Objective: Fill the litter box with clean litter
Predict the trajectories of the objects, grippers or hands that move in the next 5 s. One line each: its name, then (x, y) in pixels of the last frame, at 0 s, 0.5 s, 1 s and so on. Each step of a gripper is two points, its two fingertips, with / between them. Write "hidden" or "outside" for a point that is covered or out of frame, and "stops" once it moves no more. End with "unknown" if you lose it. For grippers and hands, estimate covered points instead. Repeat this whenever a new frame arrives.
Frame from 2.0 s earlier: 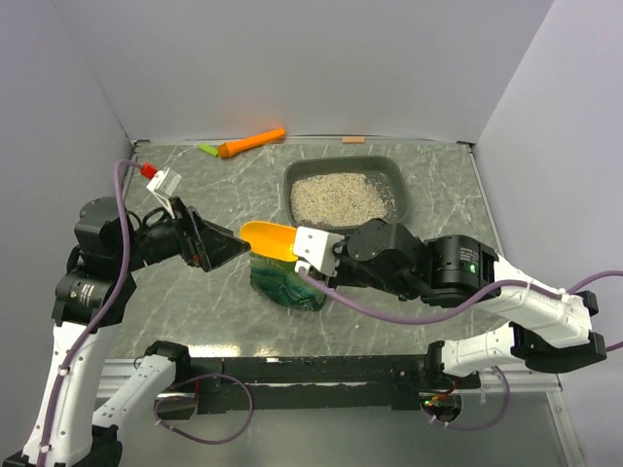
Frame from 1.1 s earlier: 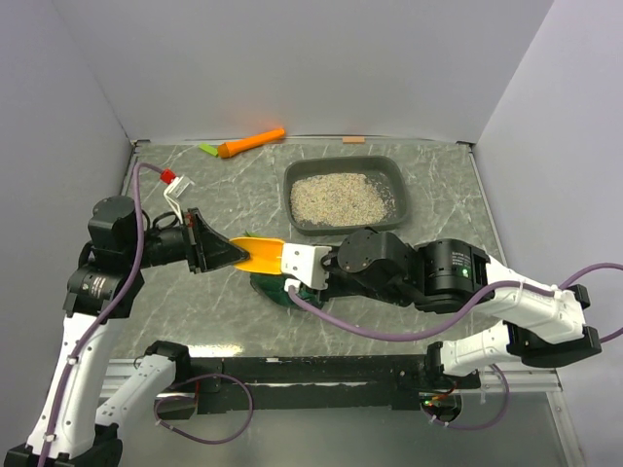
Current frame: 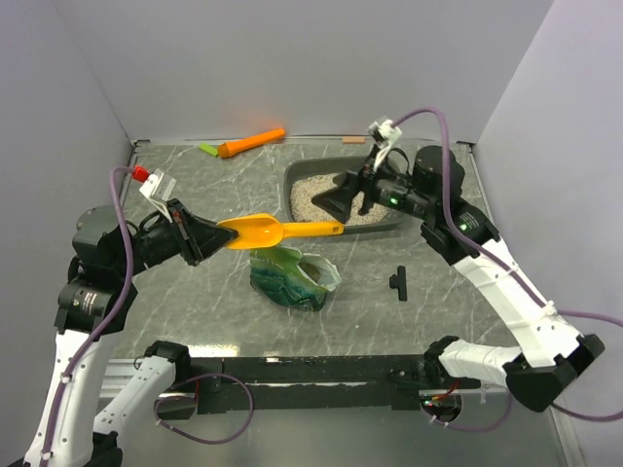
yellow plastic scoop: (275, 231) (285, 218) (287, 215) (289, 211) (289, 211) (290, 212) (313, 195) (349, 226) (367, 242) (369, 254) (369, 254)
robot's left gripper: (236, 230)/(237, 231) (247, 218)/(248, 218) (249, 213)/(249, 214) (250, 211)/(251, 211) (250, 210)/(251, 211) (244, 205)/(257, 216) (233, 208)/(254, 224) (249, 214)/(266, 244) (255, 208)/(270, 247) (268, 221)/(281, 258) (274, 244)/(274, 245)
robot's right gripper: (312, 197)/(332, 178) (329, 215)/(332, 194) (325, 216)/(326, 198) (324, 215)/(323, 202) (320, 214)/(319, 207) (320, 219)/(320, 214) (345, 204)/(349, 199) (366, 239)/(371, 236) (385, 255)/(391, 252) (386, 267)/(392, 263) (387, 268)/(393, 265)

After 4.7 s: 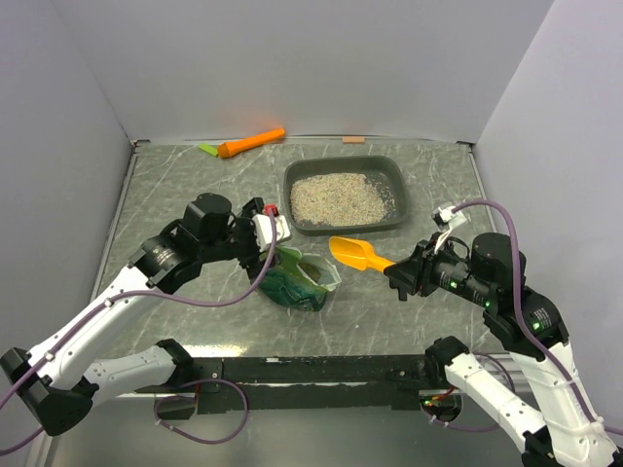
yellow plastic scoop: (369, 257) (370, 252) (355, 253) (335, 254) (331, 242) (321, 248) (304, 252) (295, 260) (294, 264) (290, 270) (298, 274)
green litter bag: (293, 278) (289, 278) (277, 276) (263, 275) (264, 275) (264, 275) (267, 276) (271, 277) (268, 278) stops
robot's left gripper: (271, 225)/(282, 260) (272, 243)/(272, 243) (249, 245)/(249, 245) (237, 255)/(237, 256) (244, 254)/(244, 254) (246, 253)/(246, 253) (259, 255)/(259, 255) (265, 255)/(265, 255) (270, 252)/(270, 252) (268, 257)/(268, 257) (273, 265)/(274, 265)
robot's right gripper: (386, 268)/(392, 265) (388, 266)/(394, 262) (376, 259)/(382, 254) (352, 256)/(357, 251) (346, 247)/(352, 242) (335, 249)/(340, 244) (310, 246)/(315, 242) (298, 254)/(304, 251) (295, 261)/(300, 260) (288, 273)/(292, 274) (299, 275)/(302, 277)

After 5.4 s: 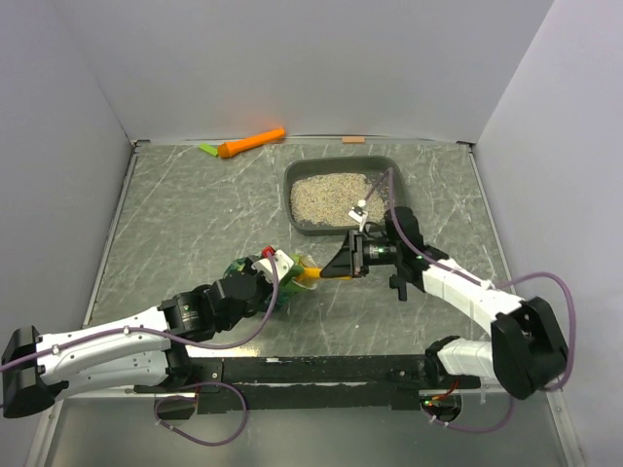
yellow plastic scoop: (311, 274) (324, 278) (329, 285) (335, 292) (337, 291) (336, 288) (334, 280) (333, 267) (335, 240) (339, 213) (347, 200)
robot's left gripper: (273, 267)/(274, 267) (270, 264)/(270, 264) (276, 271)/(276, 271) (277, 272)/(277, 272) (274, 269)/(274, 269) (266, 263)/(266, 263) (252, 256)/(252, 256) (242, 254)/(242, 254) stops
robot's right gripper: (320, 274)/(322, 275) (336, 282)/(338, 282) (344, 293)/(346, 294) (349, 301)/(352, 302) (353, 307)/(355, 309) (354, 303)/(355, 305) (354, 294)/(354, 297) (353, 281)/(353, 283) (354, 252)/(354, 256) (349, 223)/(350, 228) (349, 198)/(352, 203)

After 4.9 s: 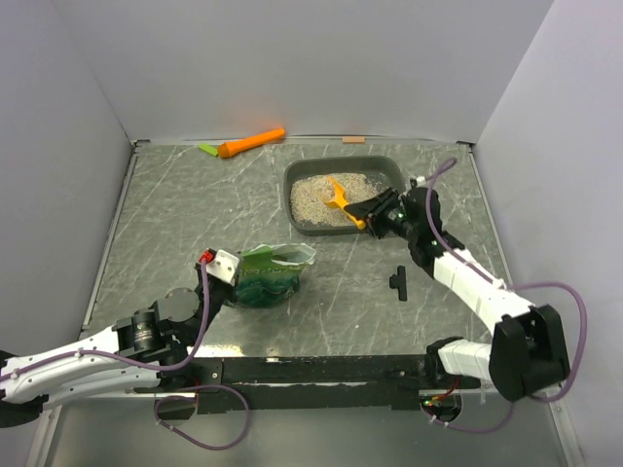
yellow plastic scoop: (342, 202) (358, 195) (364, 197) (363, 195) (346, 236) (337, 260) (320, 261) (305, 264) (292, 270) (287, 277) (290, 281)
robot's left gripper: (241, 253)/(241, 253) (240, 252)/(240, 252) (242, 253)/(242, 253) (246, 254)/(246, 254) (254, 257)/(254, 257) (252, 256)/(252, 256) (254, 257)/(254, 257) (261, 260)/(261, 260) stops
robot's right gripper: (346, 208)/(349, 213) (360, 201)/(366, 205) (365, 201)/(373, 200) (370, 200)/(379, 198) (359, 255)/(365, 250) (357, 269)/(362, 265) (335, 266)/(340, 262) (312, 265)/(317, 263) (296, 280)/(302, 279) (286, 288)/(291, 288) (289, 286)/(292, 287)

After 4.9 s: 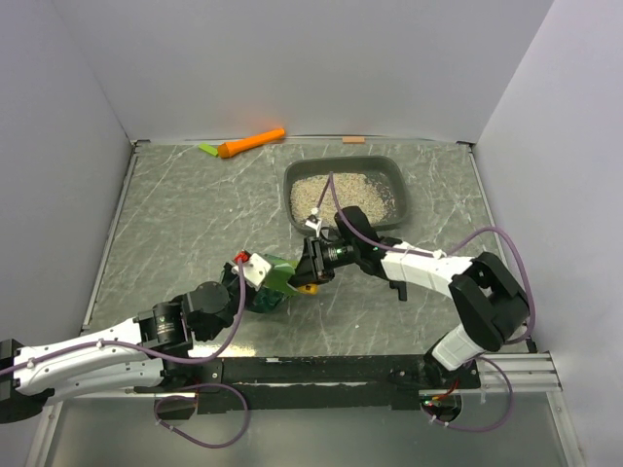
yellow plastic scoop: (287, 280) (301, 284) (314, 284) (323, 286) (329, 292) (333, 294) (338, 274) (338, 246) (343, 220) (358, 208) (368, 207)
robot's right gripper: (287, 286)/(291, 287) (305, 290)/(307, 290) (323, 294)/(326, 295) (337, 301)/(338, 302) (344, 311)/(346, 312) (348, 313)/(349, 315) (351, 294)/(352, 296) (345, 262)/(347, 266) (339, 235)/(342, 240) (356, 204)/(362, 207) (369, 218)/(377, 217)

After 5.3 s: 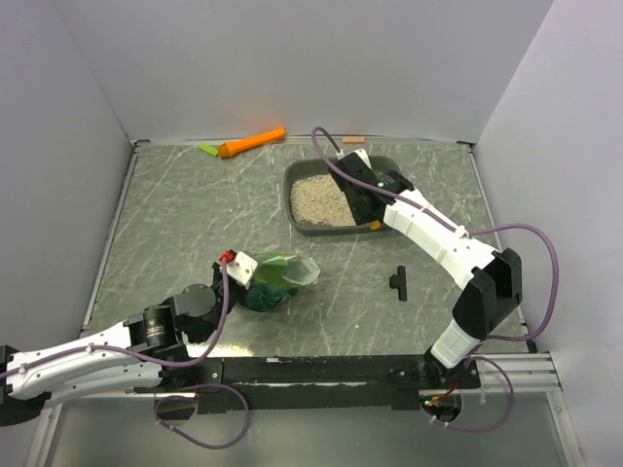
yellow plastic scoop: (366, 206) (357, 234) (348, 262) (337, 279) (320, 277) (304, 275) (288, 278) (281, 281) (285, 284) (294, 288) (303, 290)
robot's right gripper: (368, 215)/(376, 213) (354, 230)/(362, 227) (359, 276)/(364, 272) (355, 294)/(361, 291) (332, 287)/(337, 284) (313, 284)/(320, 282) (289, 288)/(295, 288) (282, 290)/(287, 291) (287, 289)/(290, 290) (296, 294)/(297, 296) (314, 303)/(315, 304)

